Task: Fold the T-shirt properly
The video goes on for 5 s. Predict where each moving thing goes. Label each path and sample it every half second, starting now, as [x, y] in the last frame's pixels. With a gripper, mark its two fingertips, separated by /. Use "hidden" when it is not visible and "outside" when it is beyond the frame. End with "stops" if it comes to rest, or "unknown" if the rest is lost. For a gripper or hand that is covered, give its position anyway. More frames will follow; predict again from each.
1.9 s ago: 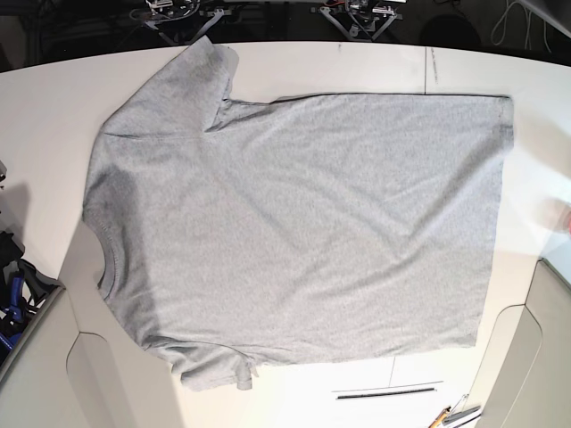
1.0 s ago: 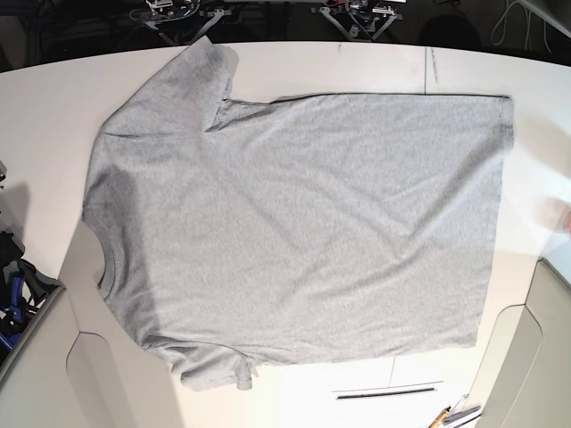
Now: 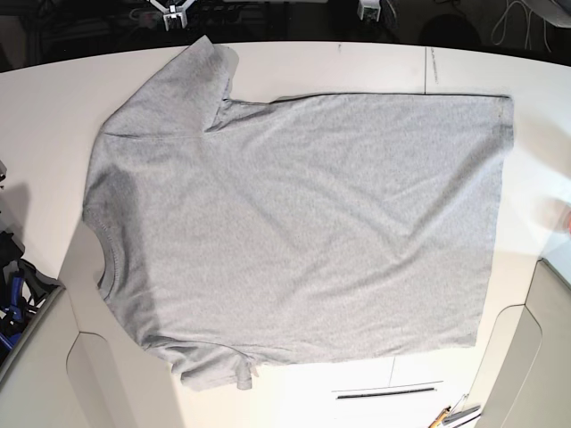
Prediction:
grey T-shirt: [285, 223] [285, 223] [285, 223] [285, 223] [285, 223] [285, 223] [285, 223] [285, 223] [286, 222] [288, 198] [287, 192]
robot's left gripper: outside outside outside [445, 14]/[444, 14] [451, 26]/[437, 22] [498, 71]/[484, 68] [532, 106]/[518, 110] [511, 112]/[499, 116] [489, 110]/[488, 110] [525, 74]/[524, 74] [543, 131]/[542, 132]
robot's right gripper: [188, 4]/[188, 4] outside [57, 61]/[57, 61] [58, 125]/[49, 116] [95, 144]/[86, 134] [119, 139]/[118, 138] [119, 139]/[118, 138] [119, 139]/[118, 138] [122, 137]/[121, 136] [90, 88]/[88, 87] [88, 148]/[86, 147]

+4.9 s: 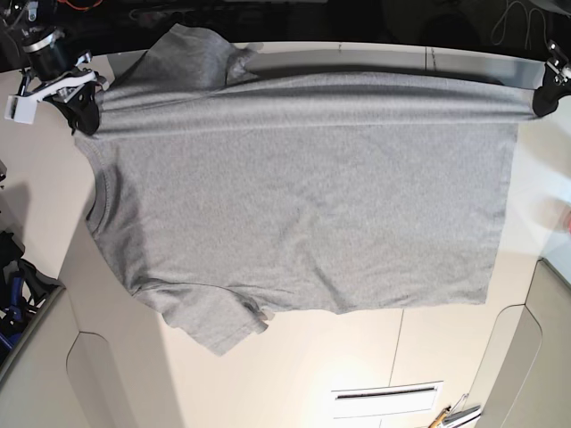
grey T-shirt: [287, 189] [287, 202] [287, 212] [287, 212] [288, 213] [289, 216] [290, 218] [290, 218] [290, 218] [289, 216] [285, 205]
robot's left gripper: [542, 114]/[541, 114] [517, 156]/[515, 156] [521, 161]/[518, 161] [525, 160]/[514, 161] [525, 160]/[514, 162] [525, 160]/[514, 162] [525, 161]/[514, 163] [525, 161]/[514, 163] [531, 176]/[520, 176] [488, 165]/[487, 165] [478, 129]/[477, 129]
robot's right gripper: [83, 125]/[81, 125] [116, 180]/[114, 180] [116, 202]/[110, 201] [104, 202]/[86, 198] [154, 96]/[138, 95] [182, 86]/[182, 86] [216, 200]/[215, 200] [235, 274]/[210, 282] [155, 250]/[148, 251] [129, 203]/[128, 203] [124, 161]/[124, 161]

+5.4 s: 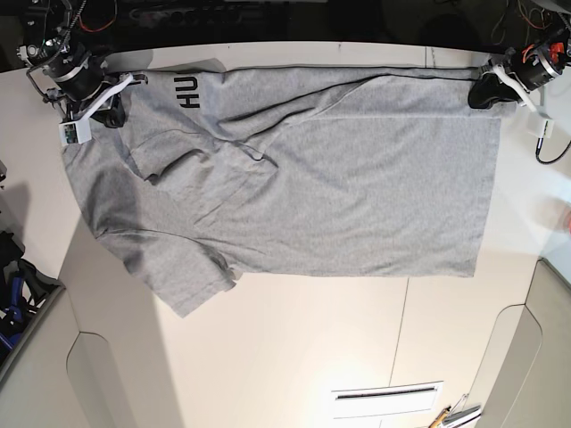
grey T-shirt: [277, 173] [277, 155] [277, 155] [277, 155] [277, 155] [278, 155] [278, 155] [279, 155] [283, 152] [283, 129] [282, 114]
robot's left gripper: [464, 89]/[464, 89] [481, 83]/[480, 83] [512, 116]/[500, 113] [512, 121]/[500, 118] [517, 145]/[503, 142] [504, 207]/[484, 206] [486, 254]/[467, 259] [465, 259]/[464, 259] [489, 271]/[489, 271] [523, 191]/[522, 191] [526, 155]/[519, 157]
robot's right gripper: [112, 120]/[112, 120] [100, 124]/[100, 124] [74, 220]/[50, 222] [79, 215]/[63, 212] [116, 221]/[106, 220] [112, 222]/[111, 222] [112, 222]/[111, 222] [113, 224]/[112, 224] [114, 236]/[113, 236] [88, 172]/[87, 173] [83, 159]/[67, 162]

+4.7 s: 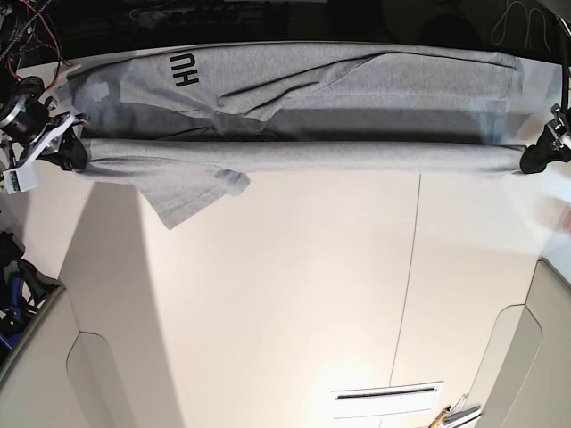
grey T-shirt: [282, 116] [282, 112] [282, 112] [282, 112] [285, 108] [285, 107] [285, 107] [285, 107] [285, 107] [285, 106] [272, 107]
robot's left gripper: [527, 170]/[527, 170] [526, 156]/[519, 158] [527, 160]/[520, 162] [527, 160]/[520, 162] [527, 160]/[520, 162] [528, 161]/[521, 163] [533, 162]/[525, 165] [534, 127]/[520, 131] [499, 113]/[488, 119] [496, 118]/[495, 119] [457, 127]/[455, 127]
robot's right gripper: [76, 164]/[74, 164] [81, 178]/[62, 181] [131, 215]/[109, 220] [167, 212]/[166, 212] [208, 187]/[208, 188] [233, 99]/[232, 100] [237, 113]/[214, 129] [158, 135]/[133, 145] [145, 133]/[122, 141] [145, 135]/[123, 143] [107, 139]/[85, 143]

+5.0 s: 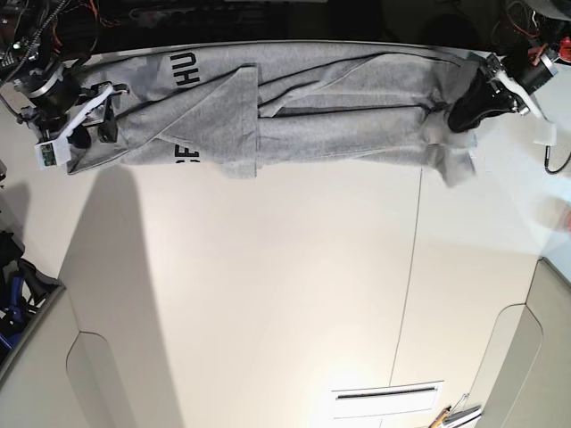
grey T-shirt: [272, 107] [237, 107] [222, 106] [221, 106] [221, 106] [222, 106] [226, 105] [247, 108] [285, 108] [304, 106] [306, 104]
robot's left gripper: [457, 127]/[455, 127] [315, 116]/[313, 114] [259, 102]/[257, 100] [255, 121]/[244, 105] [255, 125]/[245, 109] [257, 125]/[246, 109] [307, 143]/[294, 130] [395, 108]/[394, 107] [381, 100]/[381, 100] stops
robot's right gripper: [107, 139]/[85, 143] [63, 141]/[41, 141] [63, 141]/[41, 141] [64, 141]/[42, 141] [54, 141]/[23, 142] [89, 143]/[76, 134] [99, 127]/[98, 126] [114, 155]/[112, 155] [274, 145]/[272, 146] [349, 131]/[347, 133] [376, 118]/[356, 140]

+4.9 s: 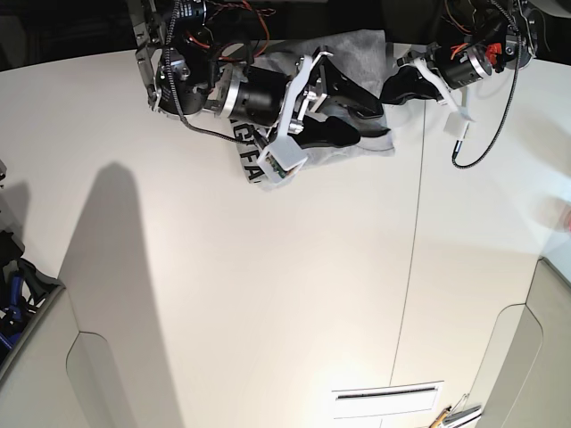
grey T-shirt: [306, 104] [306, 104] [306, 104] [306, 104] [306, 104] [306, 104] [306, 104] [309, 104] [315, 113] stops
robot's left gripper: [381, 100]/[381, 99] [405, 125]/[404, 125] [361, 107]/[360, 107] [327, 90]/[312, 74] [354, 109]/[337, 93] [378, 76]/[362, 60] [409, 116]/[391, 102] [323, 49]/[322, 48] [384, 142]/[383, 142] [416, 171]/[415, 171] [454, 182]/[453, 182]
robot's right gripper: [372, 118]/[351, 140] [317, 186]/[305, 196] [290, 179]/[290, 179] [292, 145]/[292, 145] [292, 142]/[292, 142] [292, 142]/[292, 143] [303, 179]/[303, 180] [288, 208]/[287, 208] [254, 135]/[253, 135] [229, 218]/[229, 219] [349, 141]/[348, 142]

